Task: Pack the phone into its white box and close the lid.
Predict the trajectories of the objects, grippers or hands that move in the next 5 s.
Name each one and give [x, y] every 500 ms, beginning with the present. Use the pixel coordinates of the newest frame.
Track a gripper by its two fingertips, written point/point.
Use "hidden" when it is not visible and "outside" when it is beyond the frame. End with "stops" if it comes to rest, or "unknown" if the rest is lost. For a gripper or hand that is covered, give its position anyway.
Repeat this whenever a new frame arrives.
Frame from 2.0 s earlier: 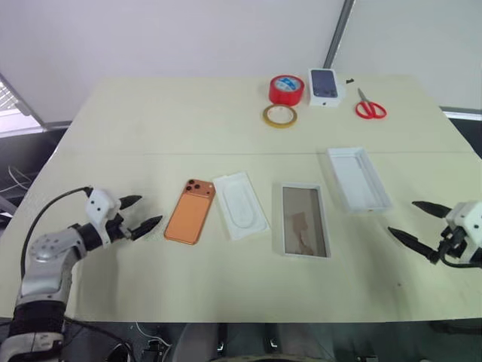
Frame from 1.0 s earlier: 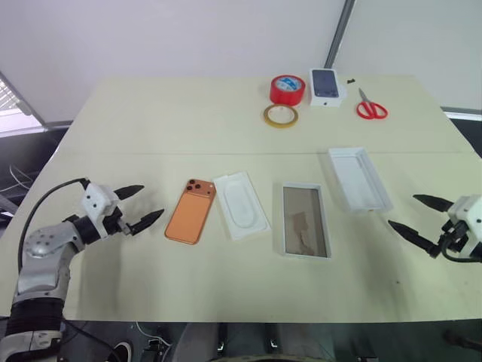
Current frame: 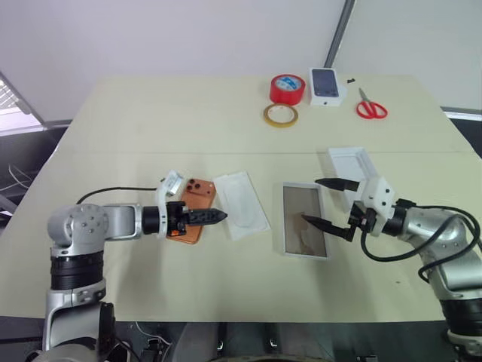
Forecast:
white moulded insert tray: [241, 205] [241, 205] [247, 202] [240, 189] [250, 187] [260, 177] [268, 185] [276, 196] [276, 206] stops
white box base with brown interior: [305, 220] [305, 220] [305, 220] [305, 220] [298, 213] [273, 206] [281, 206] [279, 208] [276, 208] stops
left gripper: [222, 216]/[227, 215] [238, 215]/[246, 213] [234, 219]/[238, 218] [227, 206]/[229, 205] [236, 205]/[238, 204] [245, 195]/[248, 194] [253, 202]/[255, 201] [260, 206]/[264, 205] [250, 200]/[258, 205] [221, 182]/[233, 203] [185, 177]/[200, 193]
right gripper: [314, 181]/[300, 215] [316, 179]/[300, 212] [317, 180]/[302, 213] [293, 228]/[290, 268] [292, 240]/[289, 251] [266, 227]/[266, 245] [303, 215]/[299, 241] [317, 193]/[308, 216] [303, 191]/[294, 209] [276, 222]/[274, 227] [258, 184]/[257, 186]

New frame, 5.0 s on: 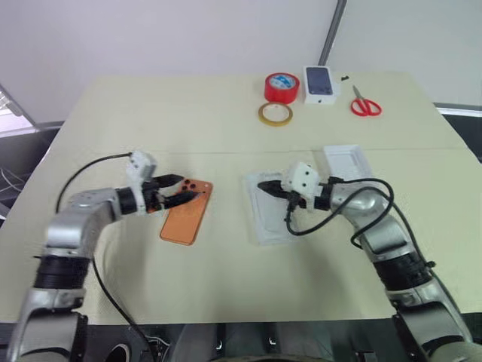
orange phone: [190, 211] [190, 211] [188, 213] [186, 209] [184, 211] [184, 210] [190, 201] [199, 198] [206, 195] [218, 182] [230, 181]
white moulded insert tray: [274, 207] [274, 207] [274, 207] [274, 207] [274, 207] [274, 207] [274, 207] [272, 205] [269, 203] [251, 195] [246, 193]
white box base with brown interior: [274, 209] [274, 209] [274, 209] [274, 209] [274, 209] [274, 209] [274, 209] [272, 207] [269, 205] [251, 197] [246, 195]
left gripper: [185, 177]/[200, 193] [174, 202]/[178, 200] [181, 211]/[187, 209] [197, 209]/[205, 207] [192, 211]/[195, 210] [189, 212]/[192, 211] [194, 202]/[197, 201] [203, 199]/[206, 198] [210, 197]/[213, 196] [222, 183]/[225, 182] [235, 183]/[238, 182]
right gripper: [258, 184]/[257, 186] [208, 207]/[207, 210] [205, 211]/[204, 214] [205, 210]/[204, 213] [204, 210]/[203, 213] [206, 207]/[205, 210] [253, 204]/[254, 237] [265, 226]/[267, 247] [264, 232]/[265, 240] [257, 218]/[256, 229] [279, 200]/[274, 228]

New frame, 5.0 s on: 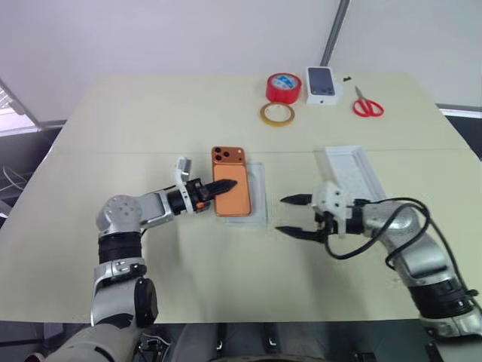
orange phone: [230, 181] [241, 190] [250, 189] [246, 193] [252, 193] [276, 192] [302, 190] stops
white box base with brown interior: [246, 195] [246, 195] [246, 195] [246, 195] [252, 195] [276, 194] [302, 191] stops
left gripper: [235, 183]/[238, 182] [249, 184]/[252, 183] [247, 185]/[255, 183] [227, 179]/[231, 178] [220, 191]/[222, 192] [255, 196]/[257, 198] [282, 194]/[283, 196] [275, 191]/[278, 196] [242, 174]/[253, 198] [232, 173]/[244, 202] [225, 174]/[237, 205]
right gripper: [279, 200]/[274, 228] [282, 194]/[274, 219] [271, 189]/[264, 215] [275, 186]/[267, 210] [281, 191]/[280, 193] [295, 184]/[294, 187] [321, 184]/[321, 187] [325, 185]/[325, 189] [337, 184]/[340, 189] stops

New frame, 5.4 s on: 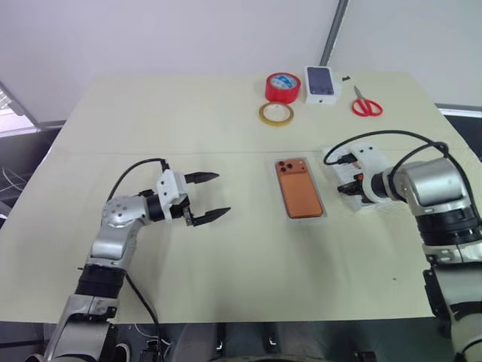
white box lid with orange phone picture: [357, 177] [352, 146] [301, 127] [266, 171] [268, 182] [290, 182] [298, 184] [300, 185] [303, 185] stops
left gripper: [220, 175]/[231, 208] [222, 173]/[234, 205] [223, 167]/[237, 196] [226, 168]/[239, 194] [256, 185]/[261, 194] [282, 189]/[285, 194] [292, 187]/[294, 192] [285, 184]/[287, 189] [285, 190]/[287, 194] [284, 196]/[286, 200] [281, 189]/[283, 192]
right gripper: [337, 188]/[340, 191] [334, 154]/[337, 157] [290, 132]/[294, 137] [261, 178]/[265, 182] [263, 181]/[267, 184] [287, 178]/[291, 181] [320, 169]/[324, 175] [329, 171]/[332, 178] [328, 174]/[330, 179] [327, 177]/[328, 181] [331, 173]/[332, 176]

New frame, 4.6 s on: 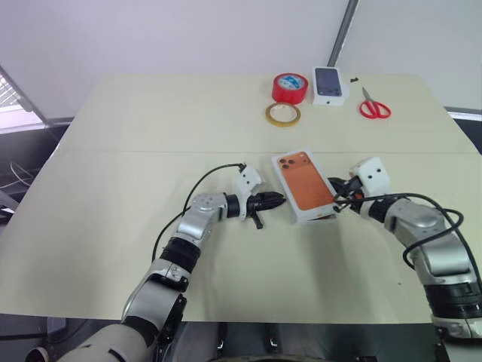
white box lid with orange phone picture: [305, 185] [306, 186] [306, 186] [310, 187] [311, 189] [311, 191] stops
left gripper: [284, 196]/[286, 200] [280, 187]/[282, 190] [280, 187]/[282, 190] [284, 187]/[286, 190] [285, 189]/[288, 192] [284, 189]/[286, 193] [288, 185]/[291, 189] [308, 172]/[311, 175] [307, 187]/[310, 190] [261, 160]/[276, 183] [200, 176]/[215, 201]
right gripper: [328, 178]/[329, 182] [331, 172]/[333, 174] [325, 174]/[326, 177] [331, 179]/[332, 182] [334, 186]/[334, 189] [338, 193]/[340, 196] [340, 191]/[341, 193] [315, 200]/[316, 202] [313, 196]/[315, 198] [326, 183]/[323, 186] [359, 176]/[338, 200]

